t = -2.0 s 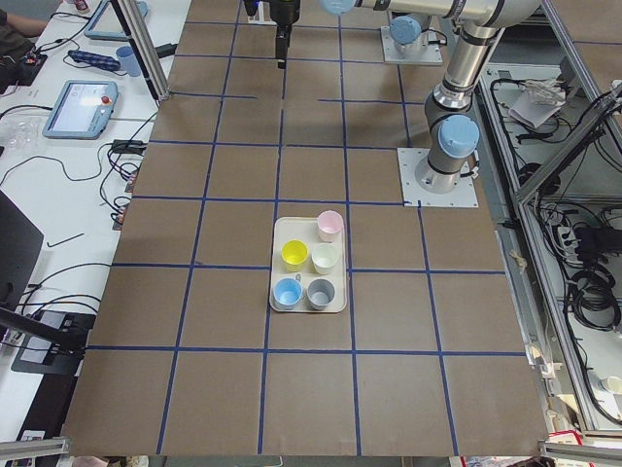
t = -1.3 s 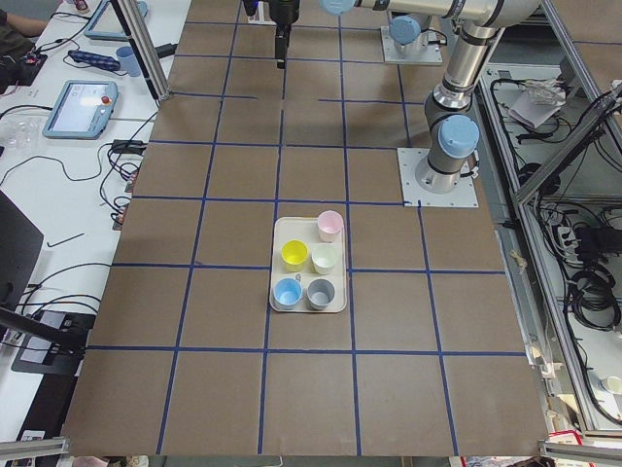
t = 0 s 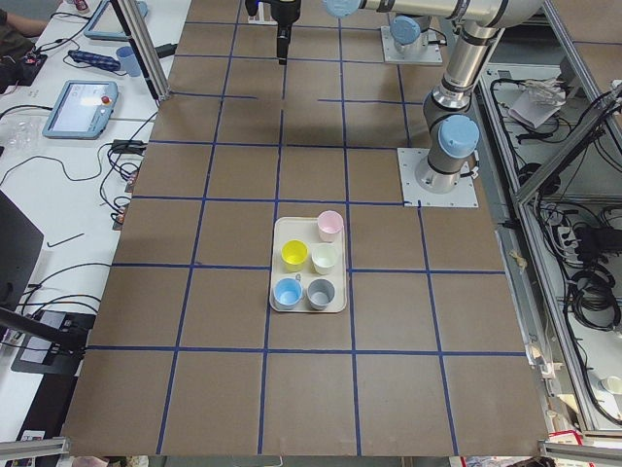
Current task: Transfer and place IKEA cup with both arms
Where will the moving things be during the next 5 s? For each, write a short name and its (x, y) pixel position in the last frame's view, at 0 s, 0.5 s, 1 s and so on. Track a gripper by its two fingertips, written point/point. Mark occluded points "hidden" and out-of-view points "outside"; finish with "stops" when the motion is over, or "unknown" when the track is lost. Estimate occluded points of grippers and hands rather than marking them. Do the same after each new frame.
robot's left gripper: (283, 64)/(286, 42) (287, 61)/(287, 32) (290, 58)/(288, 25) (289, 34)/(285, 1) (287, 10)/outside outside outside outside outside outside outside

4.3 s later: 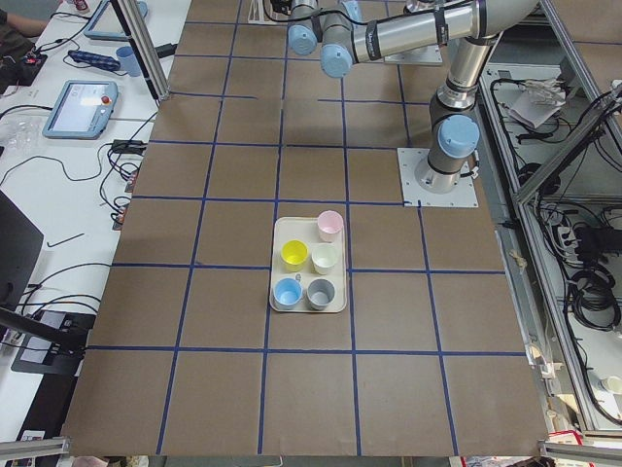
light blue cup: hidden hidden hidden hidden hidden hidden (307, 61) (302, 110) (296, 163) (292, 202) (289, 212)
robot's left gripper: outside outside outside outside outside (308, 9)/(309, 8) (303, 73)/(303, 72) (300, 133)/(300, 132) (290, 182)/(291, 181) (284, 218)/(284, 217) (280, 229)/(281, 228)

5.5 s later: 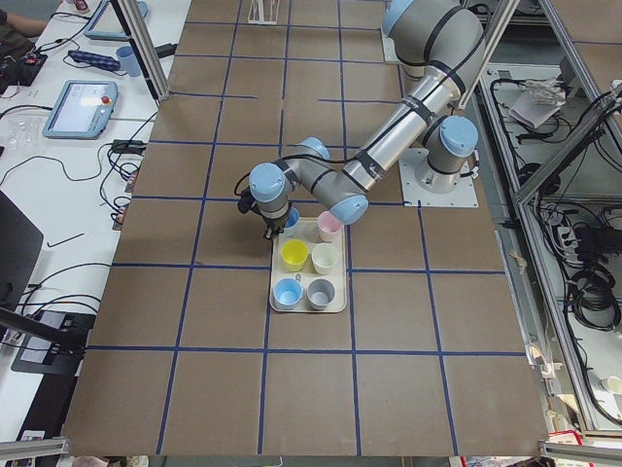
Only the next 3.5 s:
robot's left gripper: (281, 231)/(282, 230) (282, 233)/(285, 228) (280, 236)/(287, 224) (273, 231)/(282, 215) (260, 182)/(272, 162) (264, 125)/(275, 103) (280, 86)/(286, 65) (287, 77)/(288, 58)

